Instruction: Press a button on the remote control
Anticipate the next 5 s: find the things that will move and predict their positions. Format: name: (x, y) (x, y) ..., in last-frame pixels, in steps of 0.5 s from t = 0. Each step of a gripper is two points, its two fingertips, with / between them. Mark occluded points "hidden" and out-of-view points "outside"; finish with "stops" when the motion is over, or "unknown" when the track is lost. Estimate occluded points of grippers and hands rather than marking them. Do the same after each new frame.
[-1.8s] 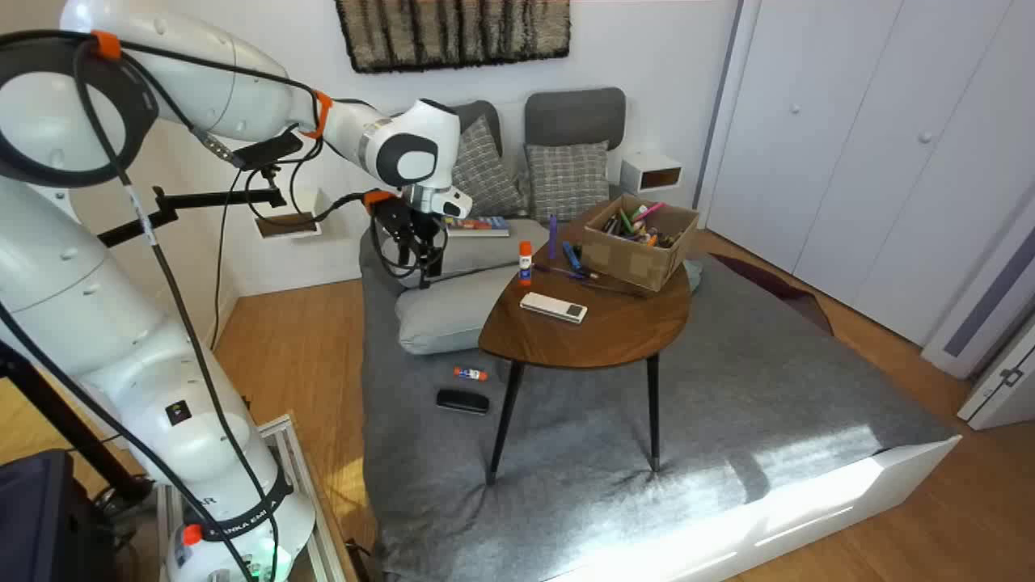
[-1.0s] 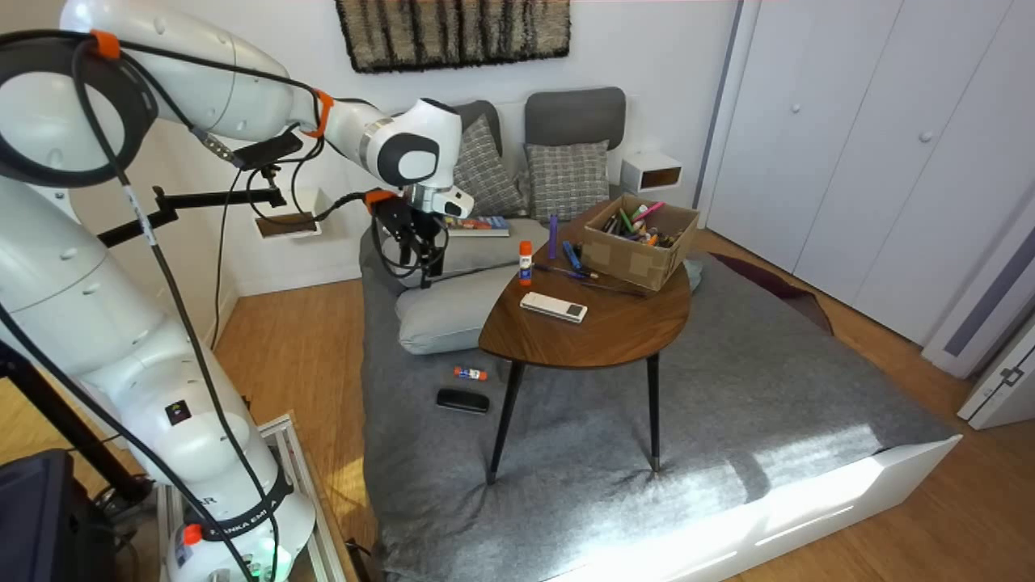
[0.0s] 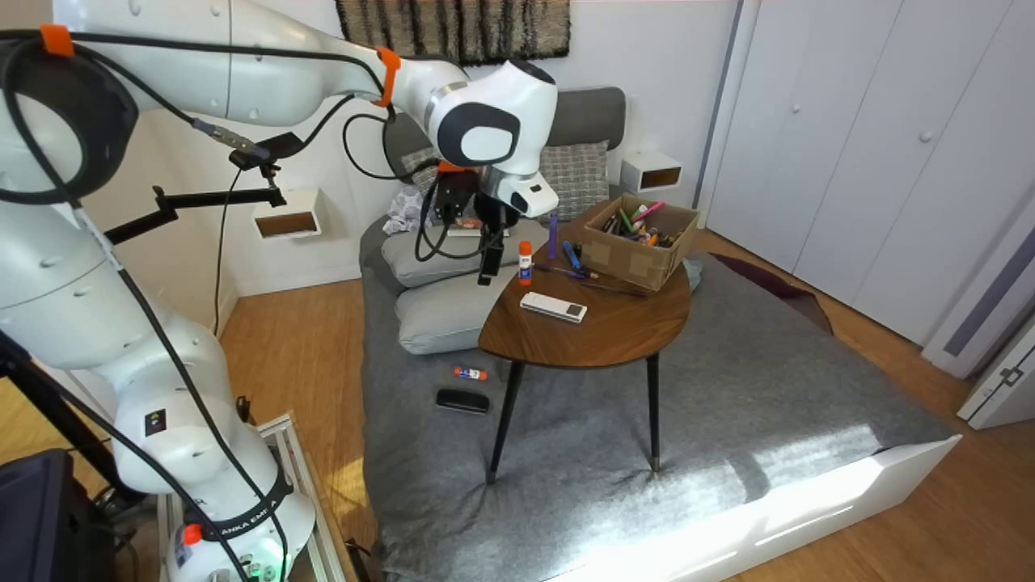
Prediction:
gripper: (484, 285)/(485, 255) (483, 285)/(483, 256) (497, 287)/(503, 258) (519, 286)/(527, 266) (543, 286)/(545, 281) (551, 292)/(551, 292) (554, 298)/(555, 298) stops

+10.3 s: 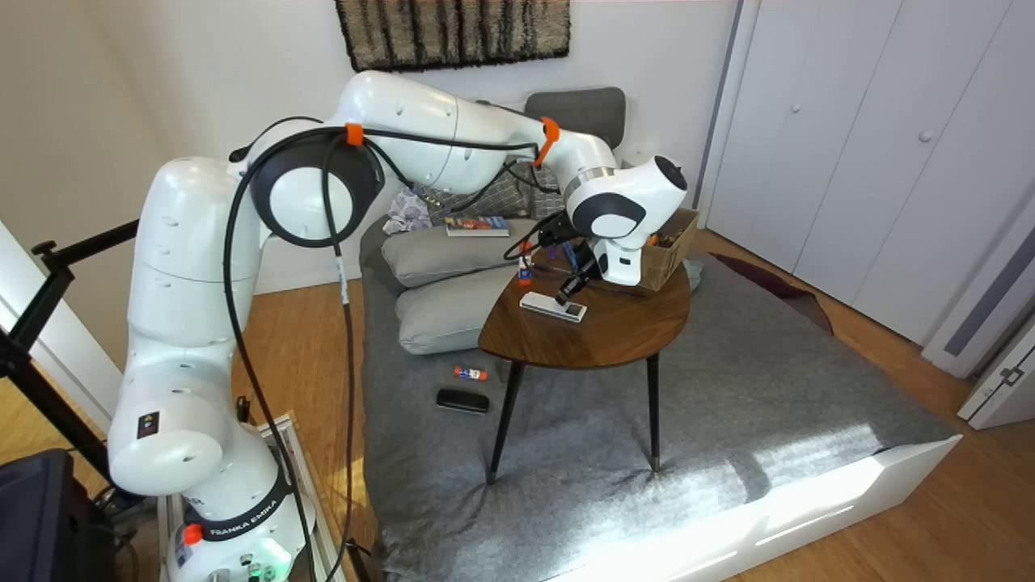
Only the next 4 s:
gripper: (560, 305)/(561, 304) (561, 304)/(561, 304) (563, 296)/(563, 296) (565, 284)/(565, 284) (561, 279)/(567, 275) (538, 279)/(555, 265) (539, 267)/(558, 241) (528, 238)/(536, 206) (526, 225)/(523, 191)

